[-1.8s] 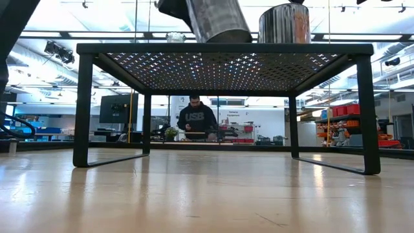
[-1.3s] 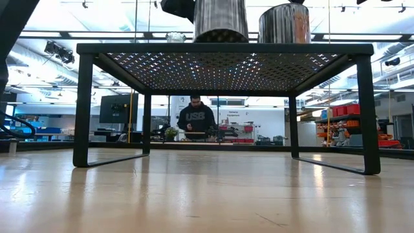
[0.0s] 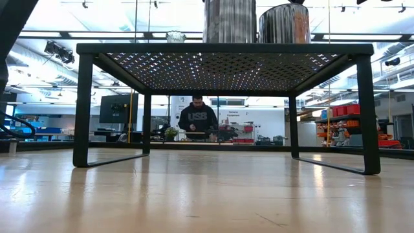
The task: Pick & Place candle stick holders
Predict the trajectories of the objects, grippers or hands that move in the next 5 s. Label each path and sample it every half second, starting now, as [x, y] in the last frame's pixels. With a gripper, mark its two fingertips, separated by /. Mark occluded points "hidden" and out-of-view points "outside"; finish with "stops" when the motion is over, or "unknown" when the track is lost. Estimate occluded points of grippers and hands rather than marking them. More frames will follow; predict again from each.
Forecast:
robot's left gripper: [209, 4]/outside outside outside outside outside outside outside outside outside outside outside

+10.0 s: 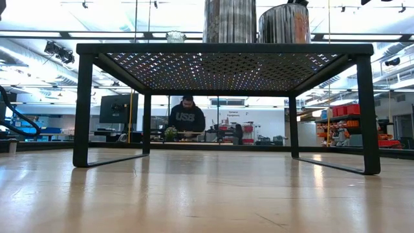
tall ribbed silver candle holder: hidden hidden hidden [50, 1] [99, 8] [149, 15] [166, 16] [173, 16] [175, 19] stops
robot's left gripper: outside outside outside outside outside [132, 21]/outside [150, 25]/outside [160, 25]/outside [161, 25]/outside [159, 14]/outside outside

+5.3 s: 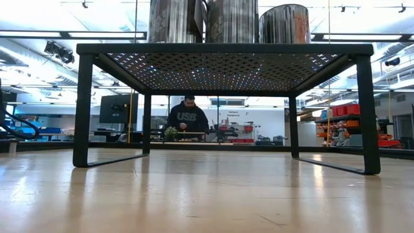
robot's left gripper: outside [101, 19]/outside [94, 85]/[98, 55] [76, 116]/[75, 82] [65, 121]/[59, 84] [71, 97]/[61, 45] [106, 72]/[104, 30] [112, 78]/[114, 41] [112, 78]/[114, 41] [113, 80]/[115, 45] [111, 55]/[84, 31]
robot's right gripper: outside outside [337, 75]/[337, 79] [347, 106]/[347, 110] [341, 97]/[341, 102] [330, 45]/[327, 51] [342, 13]/[337, 20] [341, 15]/[337, 22] [328, 48]/[325, 50] stops

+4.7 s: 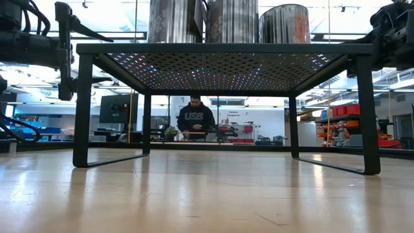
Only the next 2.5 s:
robot's left gripper: [113, 80]/[115, 45] [104, 48]/[63, 29] [113, 61]/[88, 45] stops

